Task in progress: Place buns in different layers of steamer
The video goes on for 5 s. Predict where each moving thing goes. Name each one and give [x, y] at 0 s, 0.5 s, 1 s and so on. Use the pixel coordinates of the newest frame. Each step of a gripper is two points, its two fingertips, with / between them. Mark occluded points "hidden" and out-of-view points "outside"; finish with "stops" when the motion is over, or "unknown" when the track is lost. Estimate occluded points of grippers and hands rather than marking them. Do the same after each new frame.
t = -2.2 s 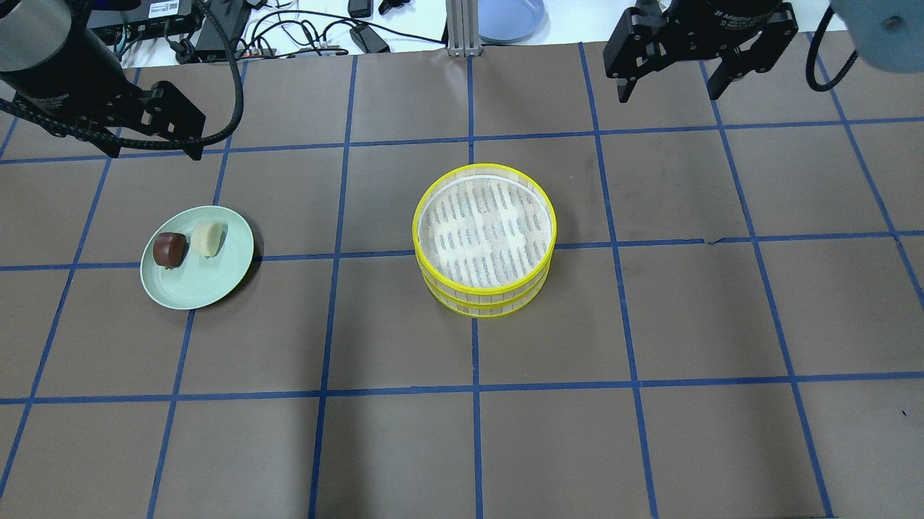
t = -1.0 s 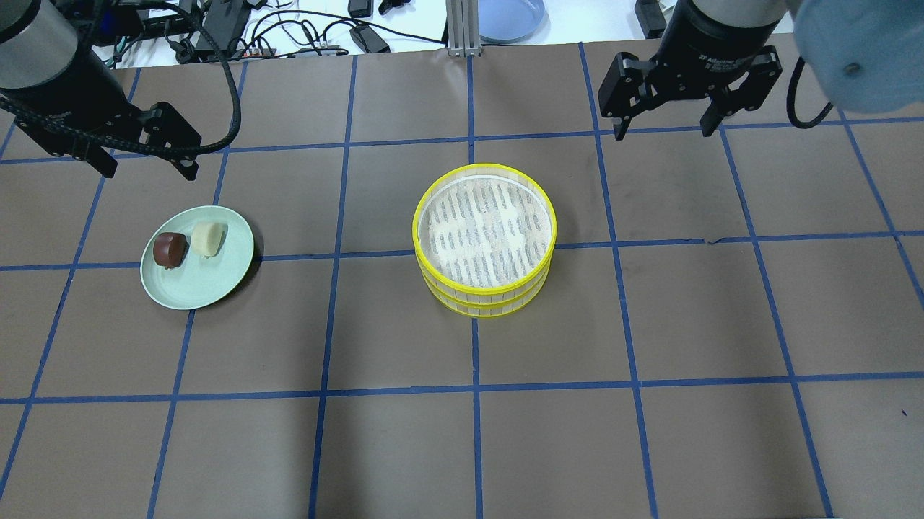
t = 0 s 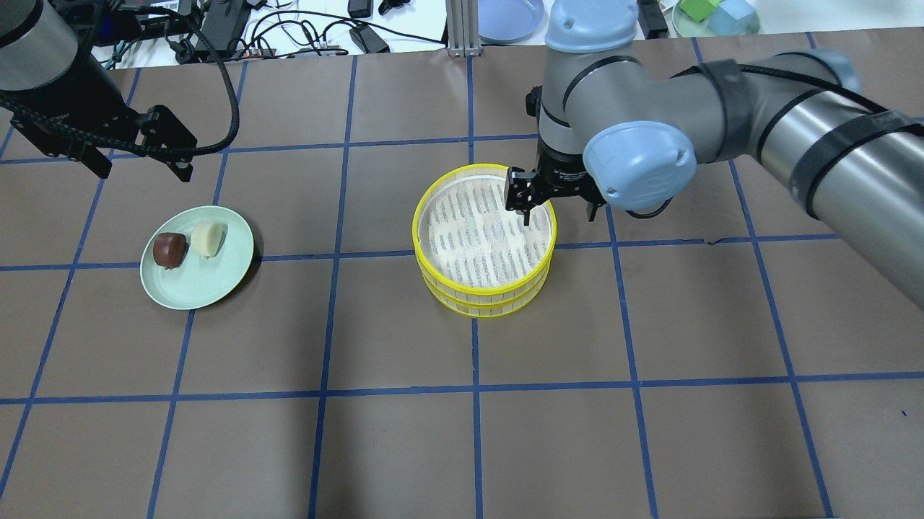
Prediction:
yellow-rimmed steamer layer: [484, 234] [482, 243] [479, 261] [490, 236] [566, 224] [644, 212] [684, 207] [682, 209] [681, 211] [678, 213] [670, 219]
yellow-rimmed steamer layer: [484, 251] [482, 260] [478, 279] stops
white bun: [209, 238] [209, 238] [209, 238] [209, 238] [209, 238] [209, 238] [209, 238] [209, 238] [217, 220] [244, 191] [326, 183]
robot's left gripper: [108, 164]/[182, 167] [133, 178]/[198, 181] [153, 180]/[209, 187] [161, 191]/[210, 199] [160, 196]/[208, 204] [170, 205]/[216, 214] [179, 222]/[221, 229] [194, 238]/[215, 241] [197, 227]/[203, 228] [236, 187]/[241, 187] [321, 177]/[326, 177]
robot's right gripper: [522, 230]/[573, 226] [535, 242]/[561, 240] [548, 250]/[553, 249] [562, 226]/[567, 226] [655, 185]/[660, 185] [754, 178]/[760, 176] [762, 182]/[769, 180] [760, 183]/[767, 182] [760, 183]/[766, 182] [757, 186]/[763, 185] [749, 192]/[755, 190]

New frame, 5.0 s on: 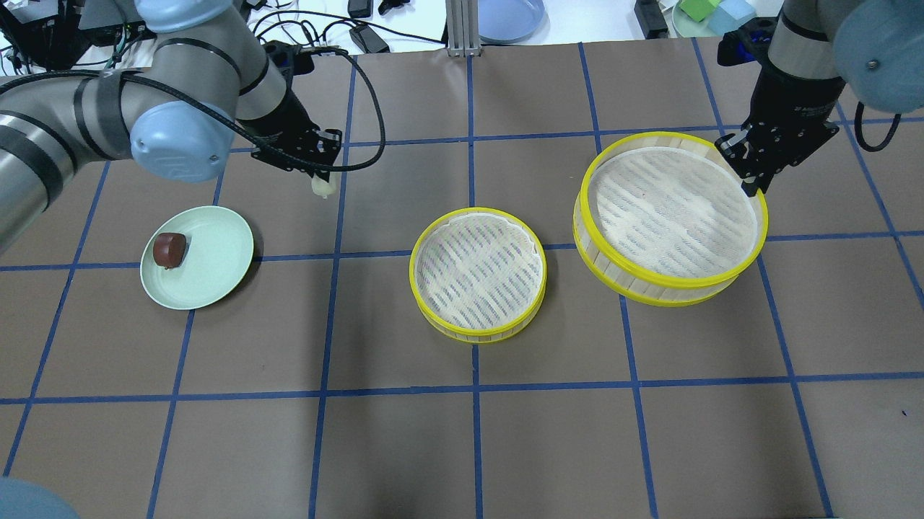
yellow-rimmed steamer layer: [670, 219] [669, 220] [669, 220] [668, 221] [666, 223] [643, 223] [568, 226] [489, 234] [481, 246] [477, 256] [476, 259]
white bun: [323, 182] [366, 194] [408, 206] [450, 219] [440, 229] [458, 245] [475, 252] hidden hidden hidden hidden
robot's left gripper: [315, 176]/[320, 176] [394, 196]/[398, 196] [430, 222]/[434, 222] [434, 222]/[460, 223] [426, 218]/[482, 217] [426, 218]/[483, 214] [324, 188]/[378, 177] [203, 189]/[256, 188] [141, 209]/[193, 214] [127, 232]/[176, 235] [138, 242]/[184, 245]
robot's right gripper: [749, 192]/[755, 190] [748, 192]/[754, 191] [748, 192]/[754, 191] [748, 193]/[754, 191] [743, 197]/[749, 196] [732, 199]/[738, 197] [633, 208]/[639, 208] [557, 222]/[563, 222] [552, 235]/[558, 234] [543, 243]/[548, 243] [545, 245]/[551, 245]

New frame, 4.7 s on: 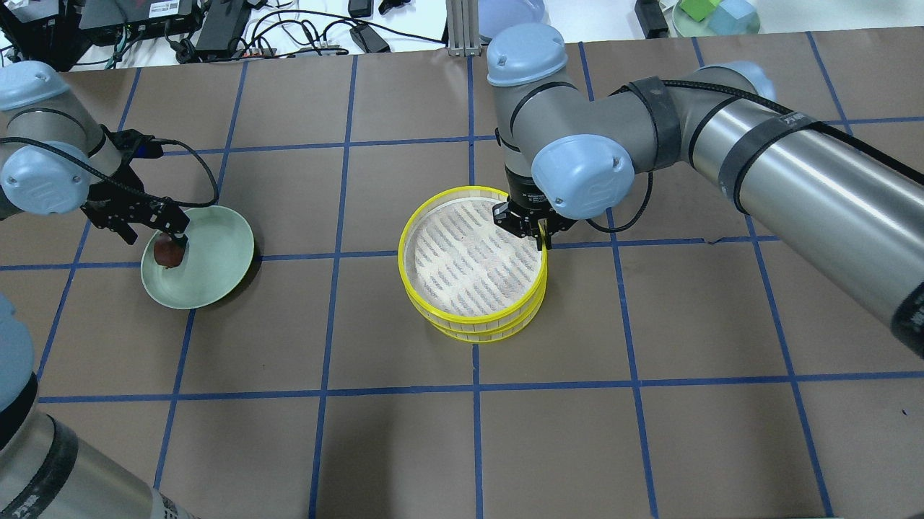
brown bun: [169, 249] [169, 249] [169, 249] [170, 250] [172, 250] [174, 250] [200, 217] [226, 184] [305, 154] [419, 188] [465, 215]
robot's left gripper: [131, 238]/[179, 241] [140, 242]/[186, 245] [146, 238]/[189, 241] [142, 238]/[188, 242] [151, 242]/[185, 245] [163, 246]/[176, 247] [171, 221]/[176, 221] [219, 170]/[223, 170] [319, 150]/[323, 148] [416, 187]/[420, 185] [459, 212]/[464, 209]
robot's right gripper: [542, 245]/[547, 245] [547, 245]/[552, 244] [549, 242]/[554, 241] [553, 239]/[558, 238] [546, 244]/[552, 243] [548, 244]/[554, 243] [526, 228]/[576, 219] [540, 171]/[613, 160] [584, 116]/[665, 110] [619, 87]/[705, 85] [631, 91]/[718, 91]

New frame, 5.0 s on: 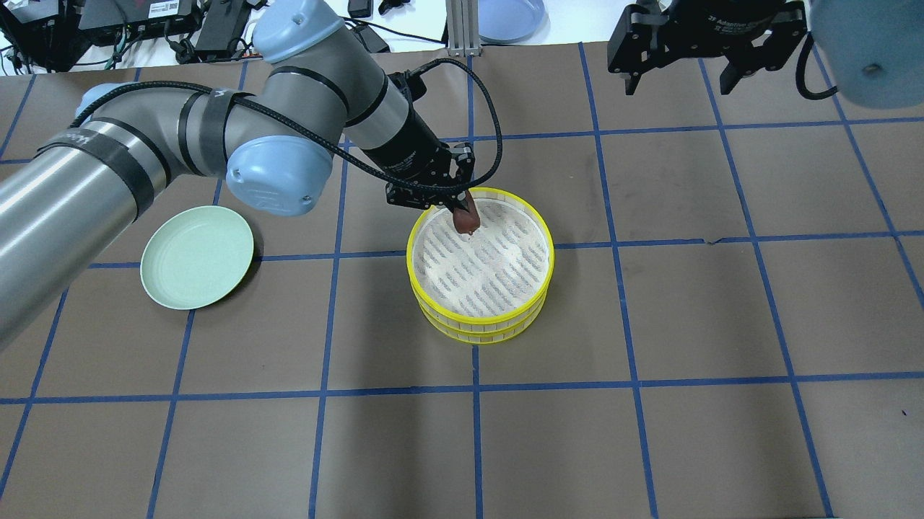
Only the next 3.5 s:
brown bun: [465, 213] [476, 233] [520, 248] stops
robot's left gripper: [457, 210]/[462, 208] [459, 234]/[497, 213] [442, 239]/[496, 211] [357, 202]/[414, 183] [221, 157]/[285, 147] [154, 138]/[230, 127] [156, 144]/[233, 133] [164, 161]/[240, 158]
robot's right gripper: [631, 88]/[718, 88] [627, 117]/[714, 118] [625, 120]/[711, 121] stops

